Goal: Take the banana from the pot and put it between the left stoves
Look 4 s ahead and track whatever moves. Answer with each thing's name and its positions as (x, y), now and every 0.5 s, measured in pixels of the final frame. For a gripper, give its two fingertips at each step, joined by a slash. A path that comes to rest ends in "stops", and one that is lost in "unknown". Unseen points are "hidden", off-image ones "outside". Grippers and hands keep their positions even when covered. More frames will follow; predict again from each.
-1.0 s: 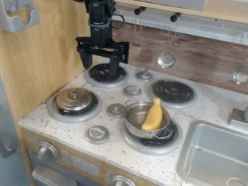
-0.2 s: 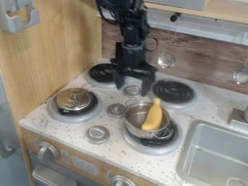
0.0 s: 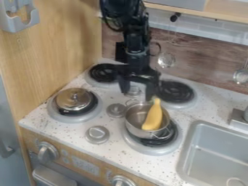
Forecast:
yellow toy banana: (153, 116) (153, 116) (153, 116) (152, 118) (144, 111) (129, 93) (115, 75) (111, 89) (108, 95)
black robot gripper: (124, 93)/(149, 101) (132, 104)/(156, 113) (138, 112)/(161, 123) (140, 121)/(160, 131) (135, 113)/(151, 123) (120, 96)/(137, 104) (105, 80)/(122, 86) (103, 91)/(121, 97) (99, 90)/(120, 96)

